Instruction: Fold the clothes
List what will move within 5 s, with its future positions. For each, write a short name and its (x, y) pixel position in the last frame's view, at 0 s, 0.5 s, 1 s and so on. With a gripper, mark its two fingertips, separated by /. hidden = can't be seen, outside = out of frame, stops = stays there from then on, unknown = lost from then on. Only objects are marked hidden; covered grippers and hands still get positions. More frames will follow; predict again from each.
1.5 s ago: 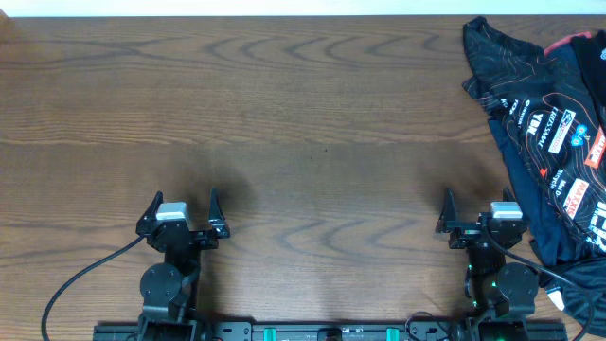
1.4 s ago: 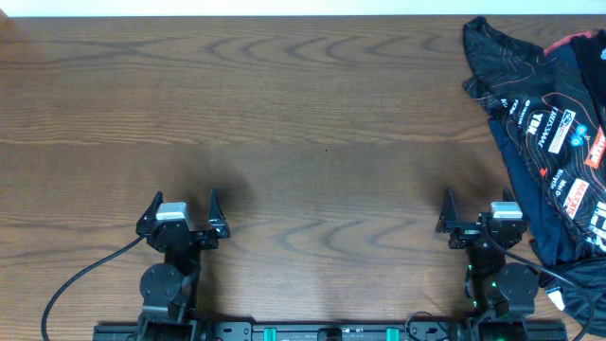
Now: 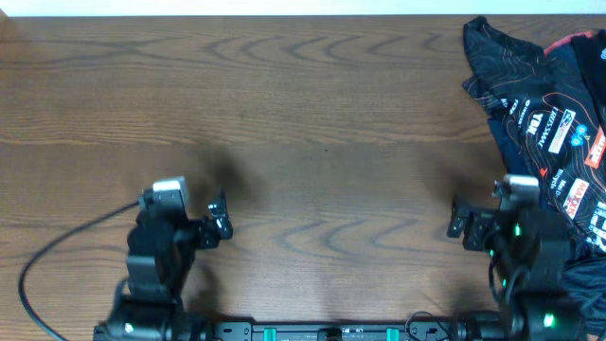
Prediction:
black printed jersey: (555, 144) (555, 144) (555, 144) (549, 139) (542, 135) (504, 133) (475, 135) (472, 137) (474, 136) (423, 125) (329, 124)
robot's left gripper: (173, 198)/(221, 191) (178, 193)/(226, 187) (179, 195)/(227, 189) (179, 195)/(228, 189) (179, 195)/(228, 189) (179, 196)/(228, 189) (191, 187)/(238, 181) (267, 207)/(306, 197) (361, 210)/(379, 205) (268, 160)/(268, 160) (130, 150)/(154, 117)
robot's right gripper: (455, 195)/(509, 200) (539, 191)/(587, 229) outside (604, 271)/(604, 271) (545, 207)/(545, 207) (363, 176)/(368, 174) (375, 150)/(424, 145) (490, 160)/(544, 181) (494, 166)/(549, 188) (494, 171)/(549, 194) (494, 172)/(549, 194)

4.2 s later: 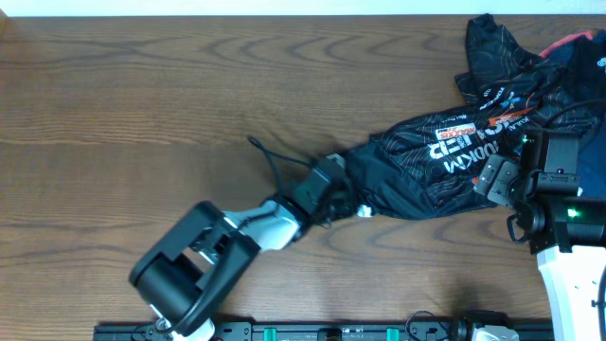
black printed jersey: (476, 134) (388, 119) (290, 128) (276, 135) (263, 141) (258, 144) (258, 145) (258, 145) (258, 148) (254, 154) (240, 160)
robot's left gripper: (354, 198)/(355, 198) (169, 133)/(175, 128) (188, 163)/(216, 136) (226, 195)/(248, 174) (142, 201)/(144, 197) (207, 222)/(229, 196) (289, 232)/(316, 212) (285, 209)/(307, 187) (293, 198)/(293, 197) (204, 232)/(204, 232) (168, 252)/(168, 251)
robot's right gripper: (494, 171)/(549, 193) (494, 172)/(549, 194) (494, 172)/(549, 194) (493, 175)/(549, 196) (493, 176)/(549, 197) (493, 175)/(549, 196) (489, 177)/(544, 197) (488, 177)/(543, 197) (487, 178)/(542, 197) (437, 175)/(481, 180) (396, 163)/(432, 172)

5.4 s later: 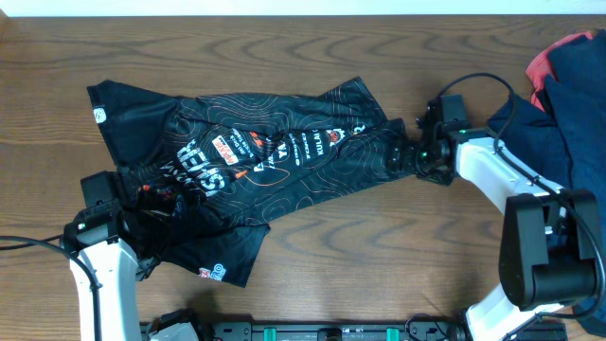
black printed jersey: (231, 166) (238, 157) (254, 136) (312, 156) (342, 119) (331, 27) (396, 42) (409, 76) (415, 89) (415, 89) (371, 110)
robot's left gripper: (156, 252)/(156, 251) (164, 243)/(165, 243) (149, 153)/(150, 153) (111, 131)/(112, 131) (141, 31)/(141, 30) outside (184, 105)/(185, 104) (271, 120)/(297, 118) (310, 152)/(337, 151) (321, 157)/(321, 157) (204, 182)/(205, 181)
robot's right gripper: (387, 162)/(421, 172) (407, 173)/(407, 173) (488, 104)/(488, 104) (594, 80)/(594, 80) (510, 27)/(510, 27) outside (553, 98)/(553, 98) (545, 127)/(545, 127) (546, 127)/(546, 127) (546, 127)/(546, 127) (530, 165)/(530, 165)

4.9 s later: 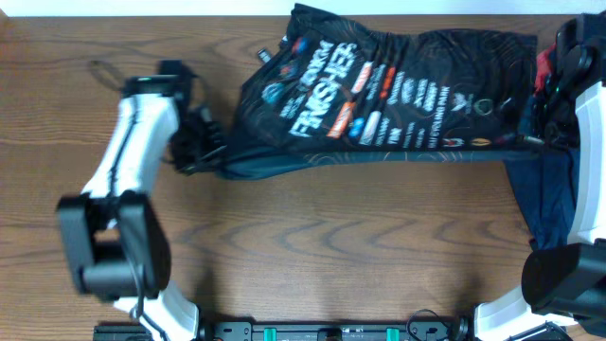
black printed jersey: (377, 99) (356, 138) (342, 161) (350, 136) (349, 134) (348, 134) (348, 134) (344, 159) (339, 182) stops
robot's left gripper: (218, 170)/(219, 170) (194, 214)/(195, 214) (191, 244)/(192, 243) (191, 160)/(191, 159) (201, 145)/(222, 132) (187, 183)/(215, 166) (196, 182)/(208, 175) (197, 224)/(198, 223) (168, 243)/(190, 220) (182, 130)/(210, 111) (208, 97)/(235, 82)
robot's right gripper: (540, 151)/(540, 151) (505, 208)/(505, 208) (500, 220)/(500, 220) (502, 157)/(502, 157) (479, 133)/(499, 143) (474, 173)/(500, 184) (469, 191)/(482, 197) (481, 224)/(481, 224) (477, 211)/(500, 225) (473, 168)/(504, 182) (470, 171)/(501, 185)

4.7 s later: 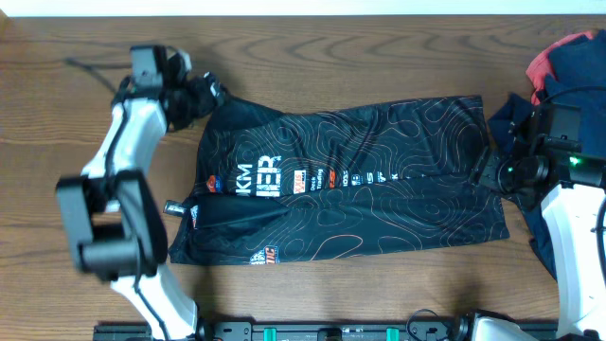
black printed jersey: (339, 182) (339, 182) (339, 182) (339, 182) (339, 184) (339, 186) (338, 190) (334, 201) (330, 212) (328, 219) (328, 219)
robot's left gripper: (201, 106)/(229, 89) (225, 102)/(239, 95) (228, 110)/(228, 110) (222, 103)/(222, 102) (222, 105)/(223, 104) (225, 108)/(225, 108) (209, 142)/(210, 142) (199, 206)/(200, 205) (195, 239)/(205, 235) (202, 221)/(212, 217) (234, 191)/(252, 185)
robot's right gripper: (471, 170)/(501, 184) (472, 168)/(501, 181) (475, 128)/(500, 136) (464, 91)/(489, 97) (462, 102)/(485, 108) (475, 108)/(475, 108) (504, 124)/(504, 124) (507, 186)/(507, 186) (494, 196)/(524, 203) (486, 205)/(526, 216) (476, 207)/(513, 220)

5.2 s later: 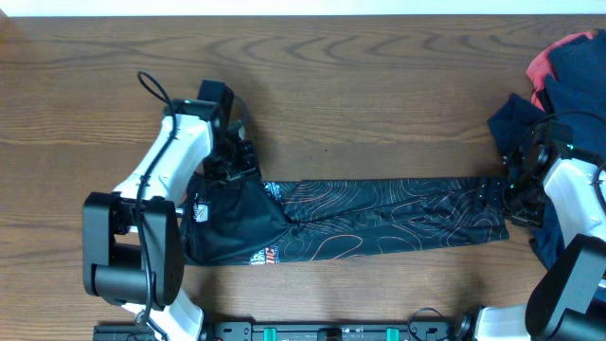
black printed jersey: (328, 219) (328, 219) (328, 219) (329, 219) (331, 219) (329, 219) (327, 219) (321, 220) (308, 221) (300, 221) (299, 221)
robot's left gripper: (239, 187)/(260, 180) (240, 193)/(260, 185) (253, 199)/(254, 198) (277, 212)/(278, 212) (256, 203)/(278, 198) (226, 208)/(248, 200) (217, 193)/(240, 184) (196, 196)/(219, 183) (187, 197)/(212, 182) (187, 200)/(212, 184) (186, 203)/(214, 186)
robot's right gripper: (475, 207)/(512, 220) (473, 206)/(510, 219) (473, 206)/(510, 219) (473, 205)/(510, 219) (473, 206)/(510, 219) (471, 213)/(509, 223) (485, 216)/(494, 218) (486, 204)/(486, 204) (417, 207)/(417, 207) (376, 212)/(379, 211) (352, 217)/(374, 211)

